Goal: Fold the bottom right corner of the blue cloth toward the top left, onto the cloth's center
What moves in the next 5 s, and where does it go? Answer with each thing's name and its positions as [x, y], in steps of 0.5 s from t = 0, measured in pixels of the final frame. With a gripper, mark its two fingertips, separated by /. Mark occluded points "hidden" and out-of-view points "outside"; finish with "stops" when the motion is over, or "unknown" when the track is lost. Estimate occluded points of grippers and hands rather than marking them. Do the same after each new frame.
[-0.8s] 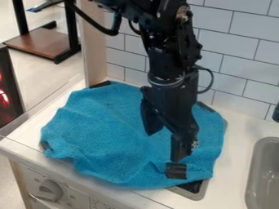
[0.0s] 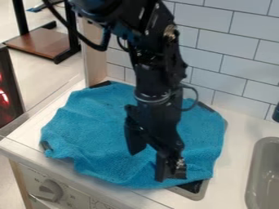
blue cloth: [133, 135] [133, 135] [133, 135] [130, 133] [128, 131] [126, 127] [122, 122] [121, 121] [120, 120] stops
black robot gripper: [134, 154]/[160, 180] [127, 166]/[153, 192] [134, 173]/[155, 194] [131, 163]/[145, 177] [128, 154]/[135, 161] [123, 131]/[128, 135] [115, 110]/[120, 114] [106, 104]/[114, 108] [97, 96]/[112, 103] [88, 89]/[110, 98] [83, 84]/[109, 94]

